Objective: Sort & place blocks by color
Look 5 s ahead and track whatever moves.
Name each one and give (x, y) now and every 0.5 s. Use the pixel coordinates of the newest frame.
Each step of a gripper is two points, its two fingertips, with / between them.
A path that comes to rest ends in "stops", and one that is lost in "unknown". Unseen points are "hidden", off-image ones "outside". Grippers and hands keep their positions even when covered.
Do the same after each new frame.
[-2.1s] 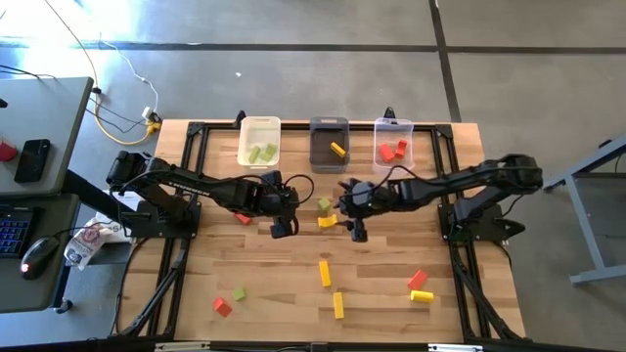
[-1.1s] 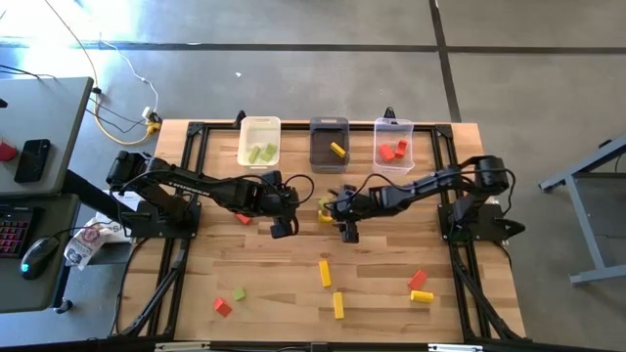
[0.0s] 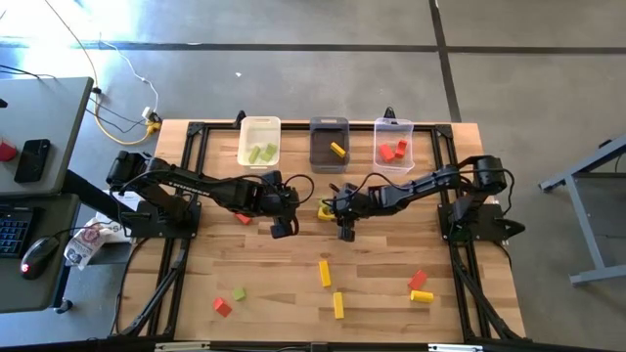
yellow arch block: (327, 213) (325, 210) (323, 201) (323, 167) (330, 139) (331, 142) (331, 146) (332, 147) (332, 147) (332, 148) (332, 153)
robot's left gripper: (290, 197)/(292, 209) (290, 196)/(292, 209) (290, 192)/(292, 205) (279, 191)/(281, 203) (269, 196)/(272, 207) (269, 196)/(272, 208) (267, 191)/(271, 202) (268, 194)/(269, 205) (272, 194)/(267, 204) stops
robot's right gripper: (332, 220)/(333, 214) (332, 221)/(333, 215) (330, 205)/(331, 199) (327, 171)/(329, 165) (333, 145)/(338, 141) (332, 153)/(336, 149) stops

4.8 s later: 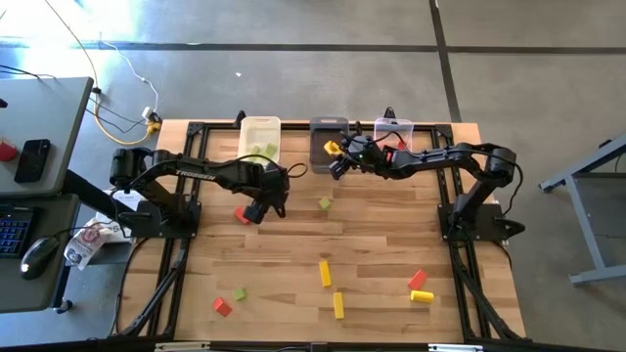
yellow arch block: (332, 149) (333, 160) stops
robot's left gripper: (276, 192)/(271, 203) (276, 193)/(270, 203) (274, 191)/(269, 201) (274, 196)/(269, 204) (274, 200)/(272, 204) (284, 198)/(284, 202) (302, 192)/(302, 197) (313, 187)/(313, 192) (319, 187)/(320, 192) stops
robot's right gripper: (332, 155)/(338, 149) (330, 153)/(338, 146) (326, 159)/(333, 152) (324, 165)/(331, 157) (319, 184)/(325, 175) (317, 194)/(323, 187) (317, 195)/(323, 187) (317, 195)/(324, 188) (318, 191)/(324, 184) (318, 192)/(322, 188) (320, 191)/(321, 190)

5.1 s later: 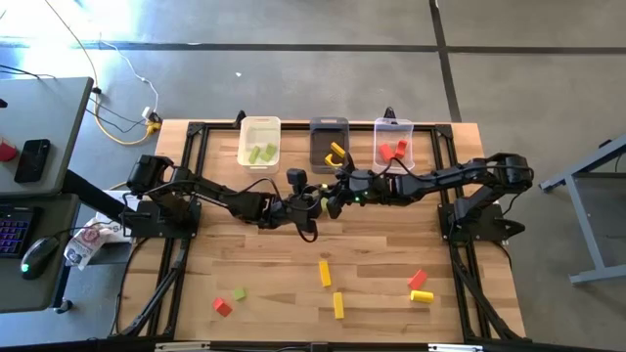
green block: (315, 195) (315, 196) (314, 196) hidden hidden hidden (295, 195) (296, 195) (297, 196) (298, 196) hidden
robot's left gripper: (322, 187)/(323, 193) (321, 186)/(321, 190) (321, 187)/(321, 191) (319, 188)/(319, 189) (311, 182)/(313, 189) (301, 189)/(304, 201) stops

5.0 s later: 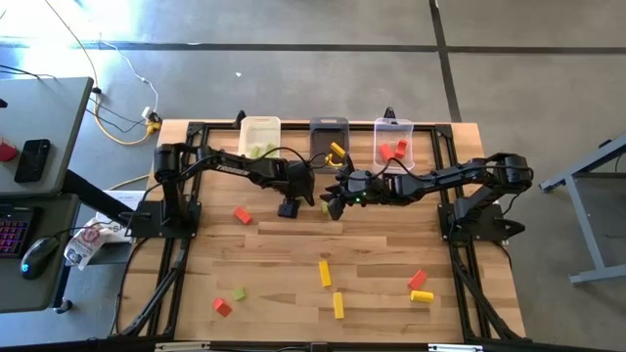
robot's left gripper: (303, 189)/(300, 201) (301, 192)/(301, 196) (293, 182)/(293, 187) (274, 149)/(275, 154) (260, 142)/(262, 146) (257, 146)/(260, 151) (249, 142)/(256, 152) (255, 137)/(262, 147) (269, 151)/(274, 163) (277, 167)/(280, 180) (279, 173)/(282, 186)
robot's right gripper: (320, 197)/(325, 190) (320, 199)/(325, 192) (322, 210)/(327, 202) (323, 217)/(328, 210) (324, 219)/(328, 211) (324, 219)/(328, 211) (324, 218)/(328, 211) (325, 228)/(328, 220) (333, 250)/(335, 241) (344, 273)/(345, 264) (364, 293)/(366, 283)

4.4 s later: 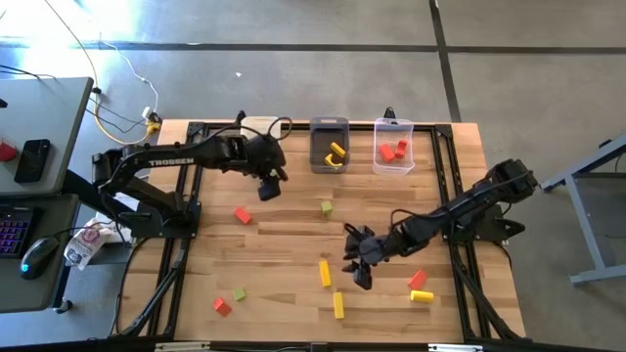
robot's right gripper: (342, 269)/(344, 260) (361, 290)/(362, 281) (383, 291)/(385, 280) (409, 297)/(412, 286) (425, 303)/(426, 291) (420, 302)/(421, 290) (408, 300)/(409, 288) (410, 296)/(411, 284) (420, 301)/(422, 284) (422, 305)/(424, 290) (424, 305)/(426, 293)

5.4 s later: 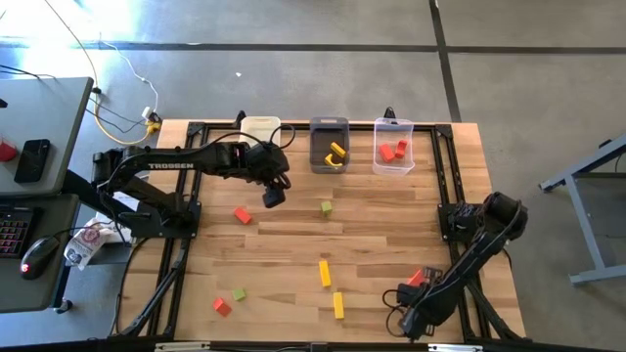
robot's left gripper: (282, 172)/(286, 185) (283, 171)/(285, 185) (286, 178)/(285, 193) (287, 181)/(285, 195) (287, 181)/(285, 195) (287, 181)/(285, 195) (294, 178)/(293, 192) (295, 177)/(295, 192) (297, 183)/(298, 198) (298, 189)/(298, 205) (285, 191)/(285, 207)
robot's right gripper: (427, 306)/(428, 299) (404, 299)/(406, 293) (384, 262)/(386, 256) (376, 237)/(378, 232) (354, 208)/(356, 202) (336, 175)/(338, 169) (331, 146)/(334, 141) (327, 148)/(330, 143) (326, 153)/(330, 149) stops

